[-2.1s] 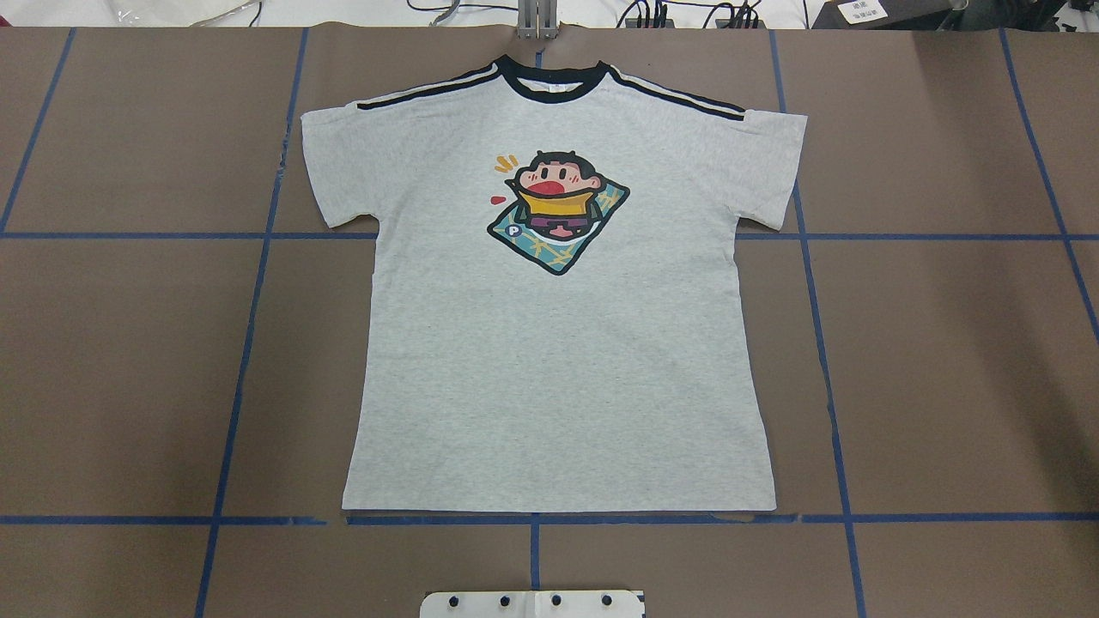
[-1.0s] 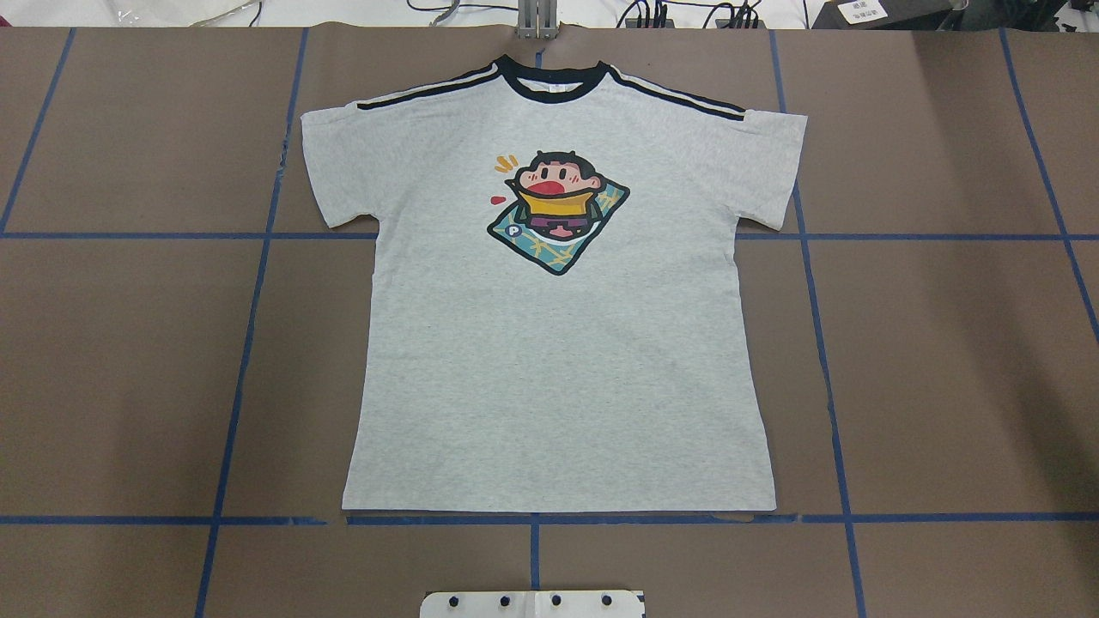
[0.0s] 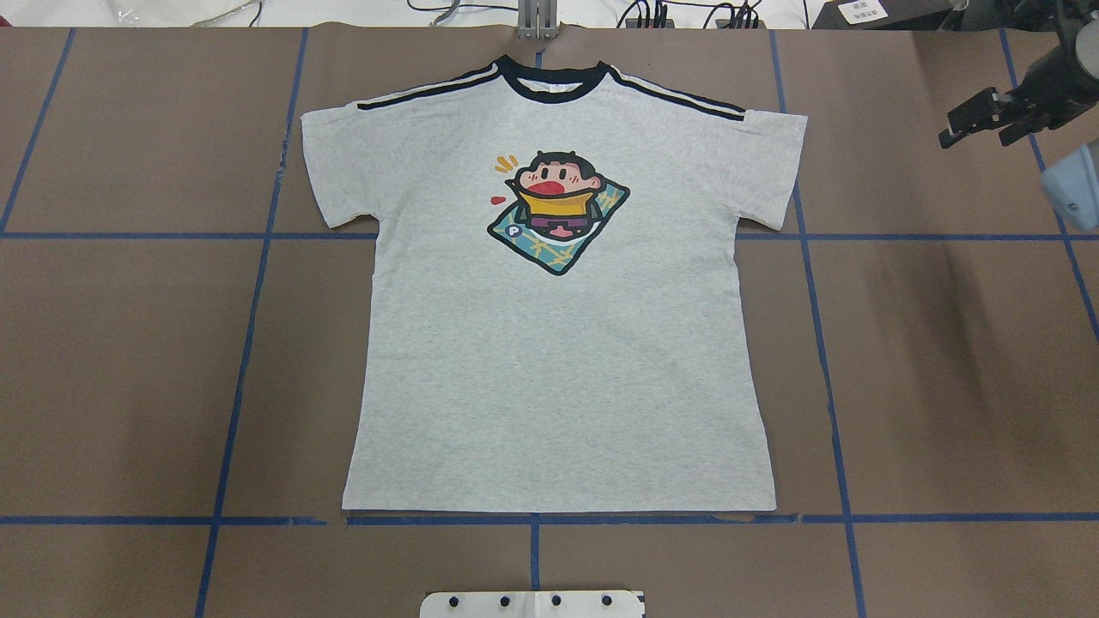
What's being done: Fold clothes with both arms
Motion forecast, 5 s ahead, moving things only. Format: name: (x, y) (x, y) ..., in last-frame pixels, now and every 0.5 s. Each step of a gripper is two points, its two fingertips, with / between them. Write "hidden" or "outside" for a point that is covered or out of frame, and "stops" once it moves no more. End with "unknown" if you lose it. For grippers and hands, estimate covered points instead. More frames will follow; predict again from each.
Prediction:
robot's right gripper: (944, 144)/(1000, 142) (867, 114)/(919, 110) (825, 119)/(870, 118) (794, 114)/(836, 114) (783, 113)/(823, 115) (776, 114)/(810, 117) (791, 118)/(792, 118) (735, 114)/(736, 114) (665, 111)/(665, 111) (673, 99)/(673, 99) (673, 88)/(690, 93)

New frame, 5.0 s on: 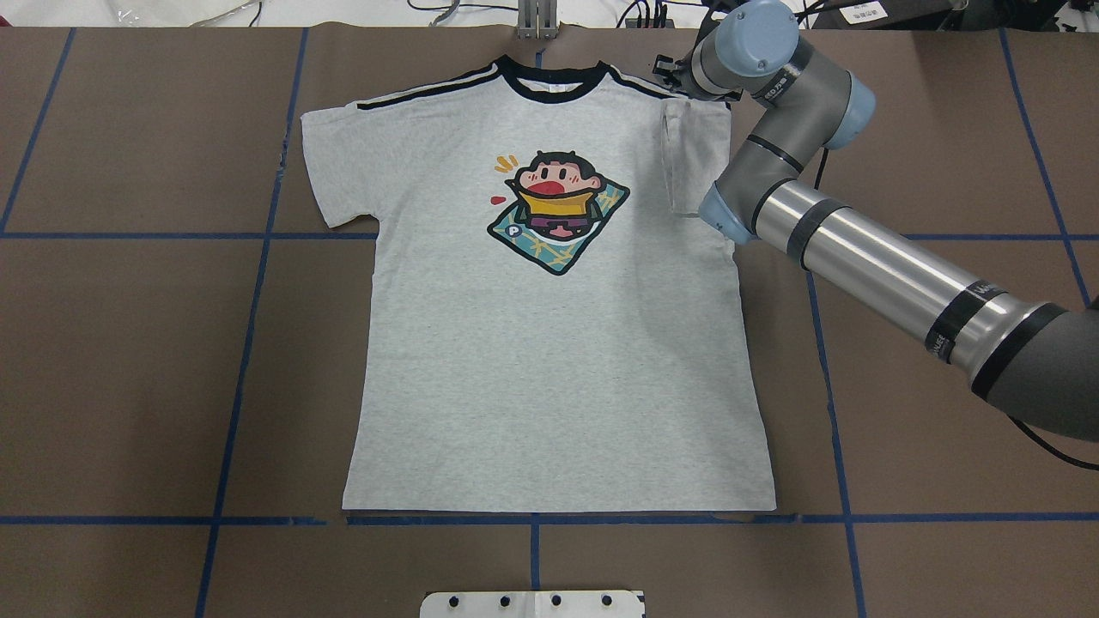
robot's left gripper: outside outside (31, 161)/(90, 161) (196, 148)/(247, 140) (257, 120)/(301, 112) (294, 121)/(322, 116) (304, 125)/(324, 122) (314, 123)/(316, 123) (382, 107)/(384, 106) (441, 109)/(442, 109) (443, 111)/(444, 110)
robot's right gripper: (674, 89)/(688, 93) (647, 69)/(696, 87) (685, 114)/(739, 134) (751, 163)/(806, 184) (780, 177)/(836, 199) (782, 177)/(838, 199) (784, 175)/(841, 197) (787, 173)/(844, 196) (790, 172)/(846, 194) stops

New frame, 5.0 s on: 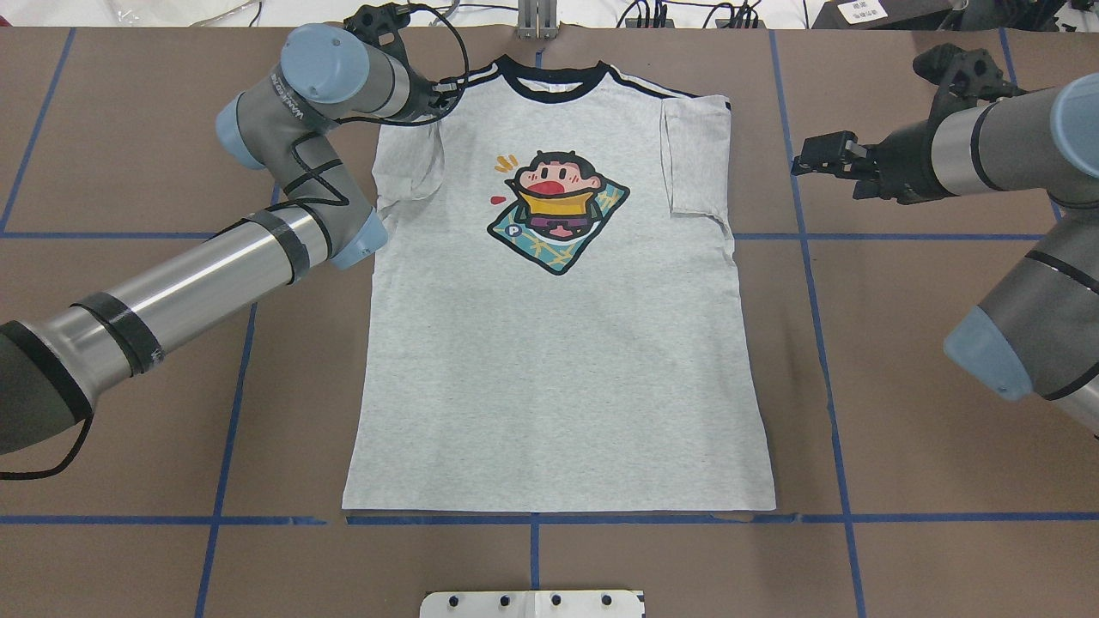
robot's left gripper: (443, 111)/(444, 110) (450, 112)/(481, 102) (463, 175)/(494, 165) (442, 225)/(472, 213) (428, 244)/(460, 228) (426, 246)/(458, 229) (423, 247)/(455, 231) (422, 248)/(454, 231) (420, 246)/(452, 230) (383, 324)/(414, 304) (328, 419)/(364, 397)
robot's right gripper: (795, 168)/(852, 190) (781, 181)/(838, 205) (735, 260)/(791, 295) (747, 372)/(802, 413) (762, 438)/(810, 482) (754, 474)/(804, 516) (748, 487)/(795, 526) (751, 496)/(787, 524) (765, 508)/(765, 508) (762, 504)/(762, 504) (758, 498)/(758, 498)

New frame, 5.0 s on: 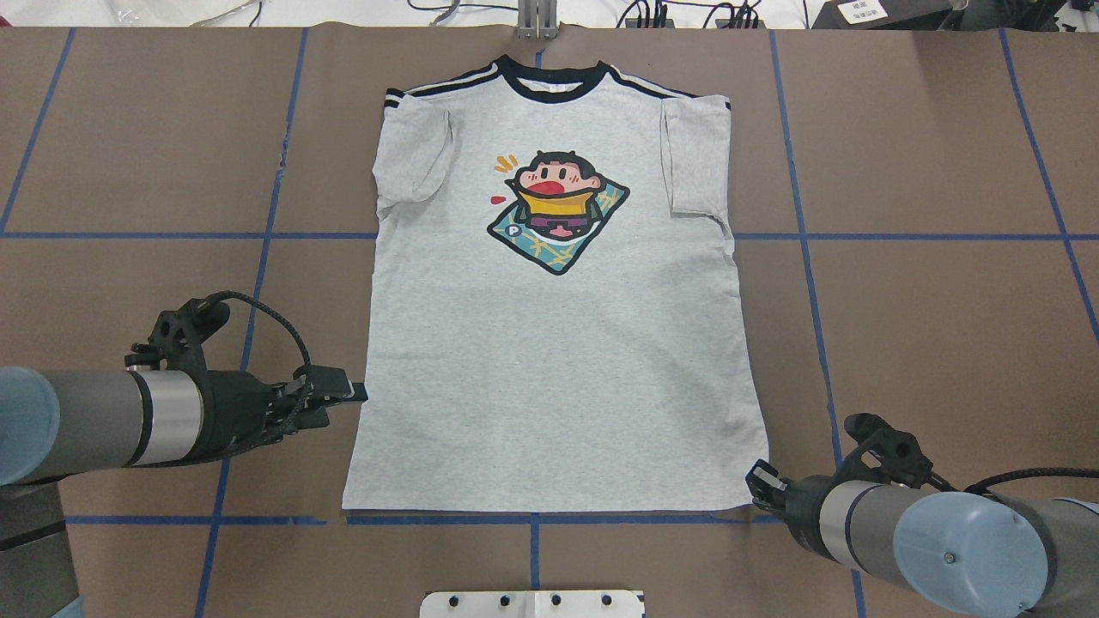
grey printed T-shirt: (556, 294) (556, 294) (556, 294) (556, 294) (556, 294) (557, 307) (556, 323) (553, 330) (549, 312) (544, 275) (539, 240)
robot's left gripper: (331, 415)/(366, 392) (308, 479)/(351, 456) (325, 500)/(363, 481) (337, 501)/(369, 485) (354, 494)/(356, 493) (359, 495)/(359, 495) (359, 564)/(359, 564) (349, 527)/(350, 527) (355, 348)/(356, 348) (328, 213)/(328, 213) (329, 156)/(329, 156)
robot's right gripper: (759, 498)/(759, 498) (754, 499)/(754, 499) (752, 499)/(752, 499) (753, 499)/(753, 499) (754, 500)/(754, 500) (759, 506)/(759, 506) (776, 557)/(776, 557) (796, 488)/(796, 488) (777, 336)/(777, 336) (754, 204)/(754, 204) (745, 138)/(745, 138)

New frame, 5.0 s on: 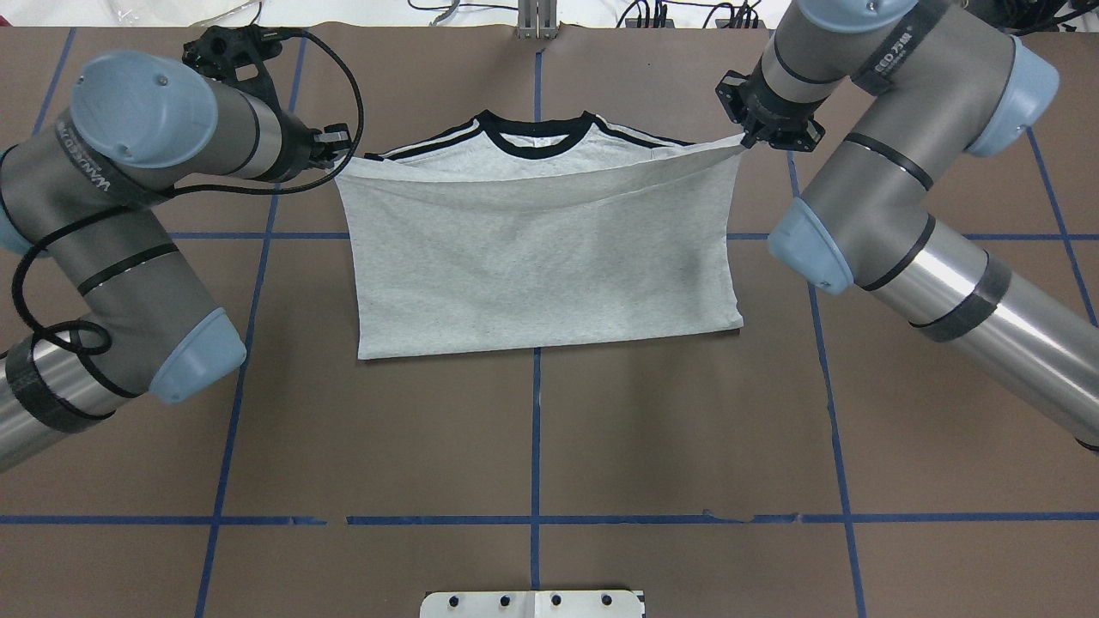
grey printed T-shirt: (539, 240) (542, 235) (541, 232) (541, 230) (541, 228) (541, 227) (541, 227) (541, 227) (541, 227) (541, 228) (559, 260)
robot's left gripper: (328, 159)/(329, 159) (344, 139)/(344, 139) (356, 139)/(356, 139) (352, 142)/(357, 141) (335, 139)/(357, 134) (336, 151)/(359, 147) stops
robot's right gripper: (747, 141)/(747, 141) (728, 128)/(728, 128) (722, 144)/(722, 144) (718, 138)/(721, 140) (706, 118)/(737, 140) (708, 182)/(742, 211) (700, 246)/(735, 277) (702, 270)/(736, 299) (708, 278)/(742, 306) (719, 291)/(729, 300) (725, 300)/(726, 301)

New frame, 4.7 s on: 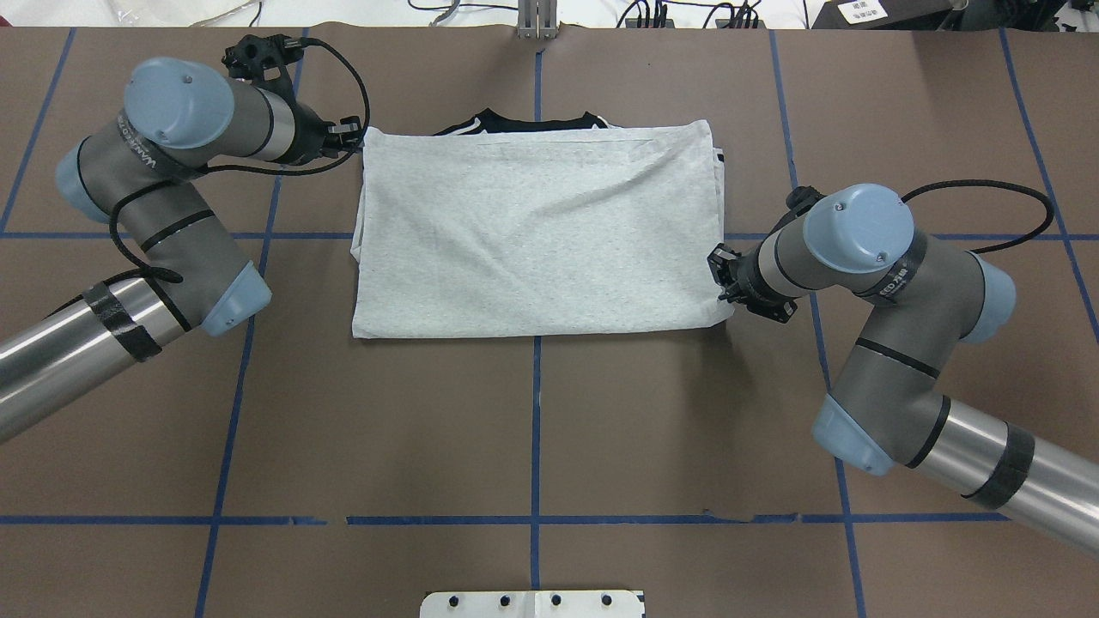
grey printed T-shirt: (541, 228) (571, 280) (600, 332) (619, 372) (627, 401) (635, 430) (638, 444) (636, 443) (634, 441) (589, 384) (544, 328)
robot's left gripper: (337, 152)/(360, 147) (343, 150)/(366, 143) (351, 161)/(376, 153) (385, 224)/(412, 212) (400, 317)/(432, 300) (400, 405)/(441, 383) (409, 421)/(445, 402) (410, 418)/(438, 403) (411, 392)/(413, 391) (398, 275)/(400, 274) (418, 137)/(420, 136)
robot's right gripper: (724, 296)/(725, 297) (732, 307)/(734, 308) (756, 412)/(757, 414) (770, 606)/(772, 607) outside (725, 433)/(786, 493) (733, 371)/(791, 429) (733, 370)/(791, 427) (732, 372)/(790, 429) (727, 368)/(784, 425) (718, 342)/(773, 400)

